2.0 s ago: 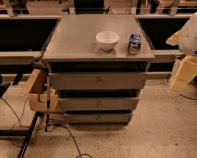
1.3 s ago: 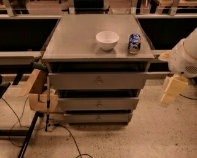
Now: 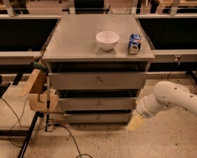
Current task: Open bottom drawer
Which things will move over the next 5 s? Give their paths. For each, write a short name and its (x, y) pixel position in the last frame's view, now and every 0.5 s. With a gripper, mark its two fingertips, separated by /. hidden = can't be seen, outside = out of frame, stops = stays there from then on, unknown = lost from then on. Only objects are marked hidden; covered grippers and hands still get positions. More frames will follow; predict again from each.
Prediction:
robot gripper with yellow fingers: (136, 101)/(129, 131) (134, 101)/(127, 130) (129, 99)/(123, 129) (122, 107)/(117, 132) (121, 110)/(115, 134) (121, 111)/(115, 135) (121, 114)/(116, 136) (123, 115)/(117, 137) (123, 115)/(117, 136) (122, 116)/(115, 136) (121, 115)/(115, 136)

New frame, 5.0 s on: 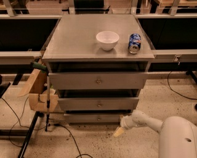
robot gripper with yellow fingers: (121, 115)/(115, 136) (118, 114)/(112, 136) (116, 113)/(110, 134) (115, 111)/(109, 133) (114, 110)/(107, 130) (114, 110)/(107, 127) (113, 110)/(107, 123) (112, 113)/(109, 119) (111, 115)/(110, 119) stops

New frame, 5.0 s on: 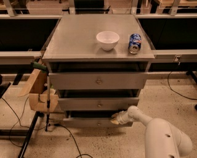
robot gripper with yellow fingers: (111, 116)/(110, 121) (112, 117)/(111, 121) (114, 116)/(110, 127) (119, 116)/(112, 137) (119, 116)/(112, 136) (118, 116)/(112, 133) (117, 118)/(113, 127) (116, 119)/(114, 126) stops

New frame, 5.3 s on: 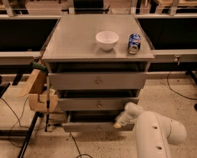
robot gripper with yellow fingers: (115, 120)/(114, 126) (116, 120)/(114, 126) (116, 120)/(114, 128) (117, 120)/(115, 133) (120, 120)/(118, 142) (120, 120)/(118, 141) (120, 120)/(117, 137) (120, 120)/(117, 132) stops

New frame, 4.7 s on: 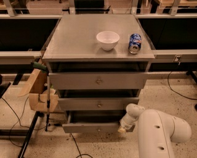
robot gripper with yellow fingers: (120, 121)/(118, 131) (120, 121)/(118, 131) (120, 121)/(118, 131) (120, 122)/(118, 130) (119, 124)/(118, 129) (118, 127)/(118, 131) (119, 127)/(119, 131) (118, 126)/(118, 141) (118, 126)/(119, 147) (118, 126)/(119, 149) (118, 126)/(115, 143)

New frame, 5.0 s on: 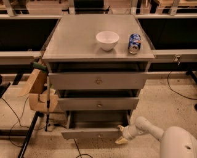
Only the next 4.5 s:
robot gripper with yellow fingers: (118, 126)/(115, 143) (118, 126)/(116, 138) (117, 127)/(116, 137) (117, 127)/(115, 137) (116, 127)/(115, 136) (116, 127)/(115, 136) (115, 127)/(115, 135) (115, 128)/(115, 134) (115, 128)/(115, 133) (115, 128)/(115, 132)

